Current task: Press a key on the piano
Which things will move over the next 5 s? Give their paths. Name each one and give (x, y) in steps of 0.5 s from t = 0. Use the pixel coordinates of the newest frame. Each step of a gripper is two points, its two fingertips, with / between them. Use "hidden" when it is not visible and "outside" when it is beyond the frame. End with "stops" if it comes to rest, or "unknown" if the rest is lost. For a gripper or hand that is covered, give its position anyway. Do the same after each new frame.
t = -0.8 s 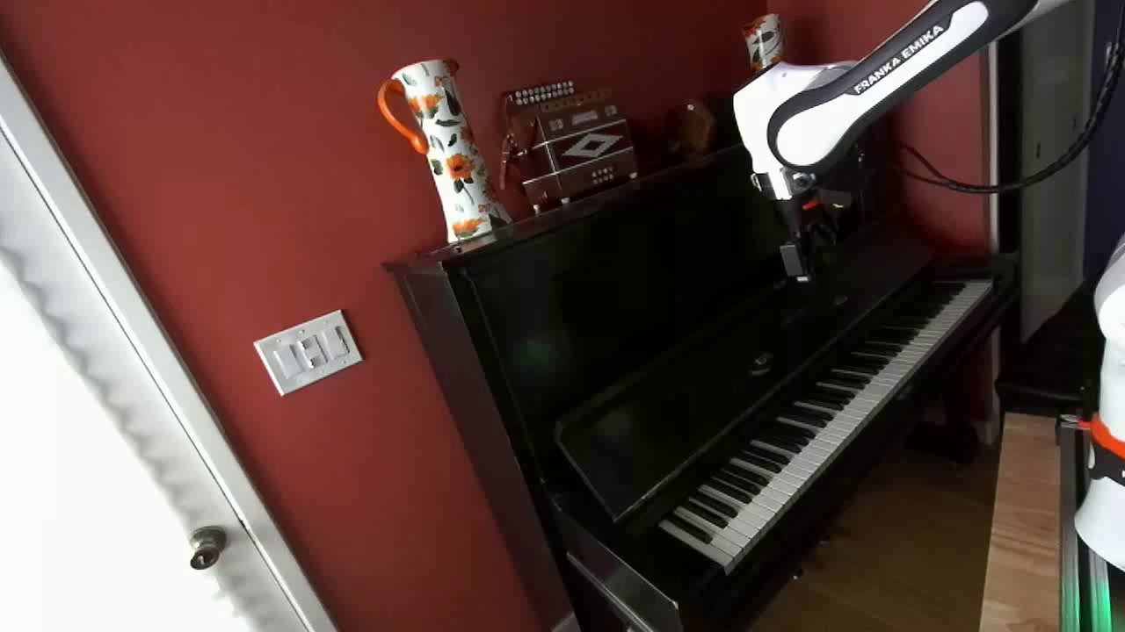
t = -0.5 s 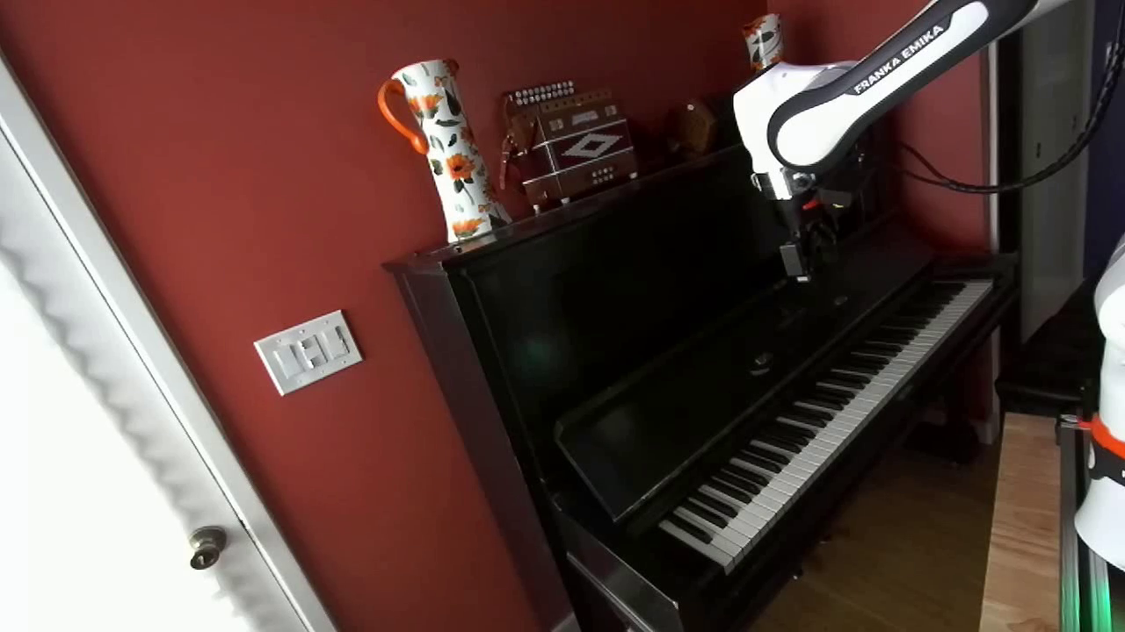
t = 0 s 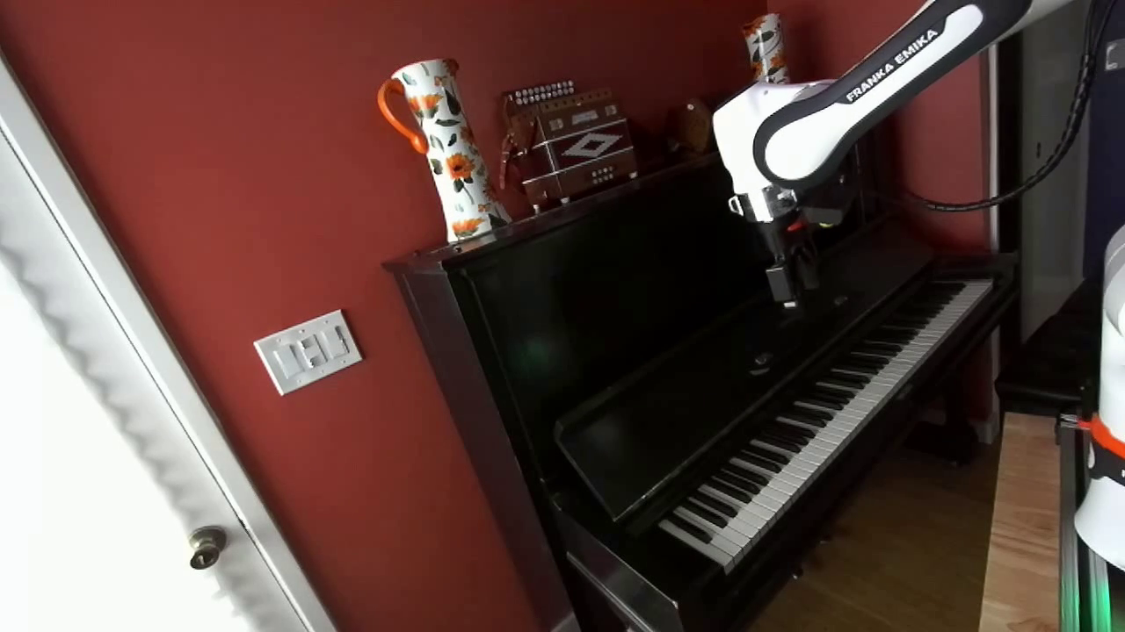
gripper: (815, 286)/(802, 314) (776, 375)/(775, 401) (774, 375)/(773, 402) (740, 433)/(739, 463) (740, 441)/(738, 472) (748, 476)/(741, 499) (752, 500)/(751, 503) (752, 509)/(752, 510) (748, 525)/(747, 525) stops

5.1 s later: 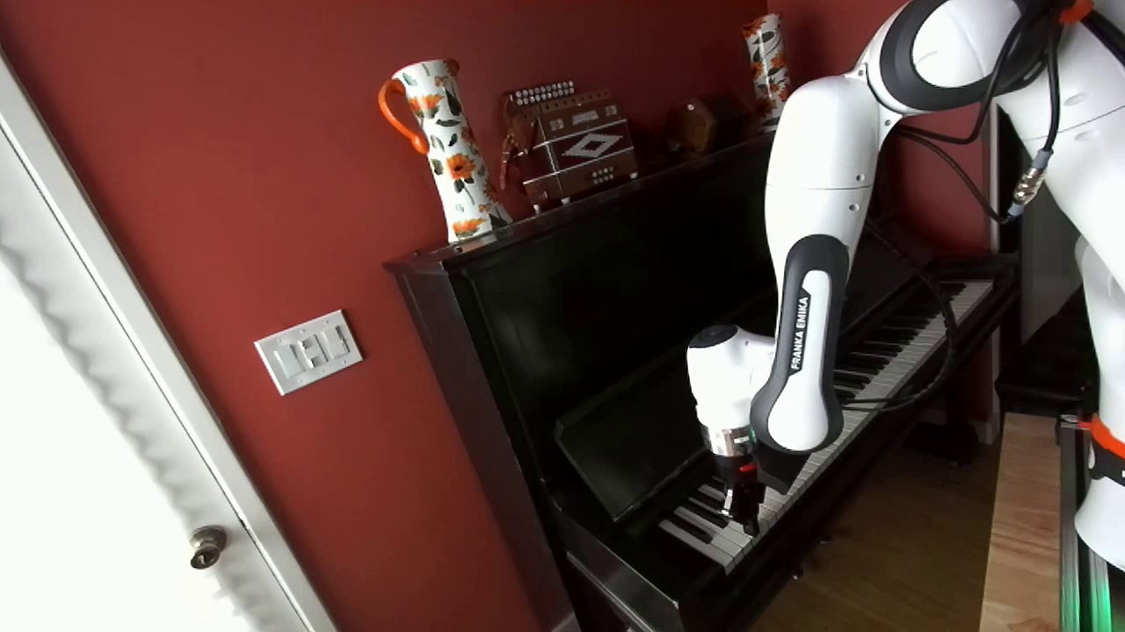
gripper: (752, 531)/(752, 531) (753, 535)/(753, 536) (753, 536)/(753, 536) (753, 536)/(753, 536) (750, 533)/(750, 534) (737, 516)/(737, 516) (731, 496)/(719, 511) (732, 474)/(708, 505) (730, 449)/(708, 482) (733, 419)/(710, 450) (738, 392)/(715, 422)

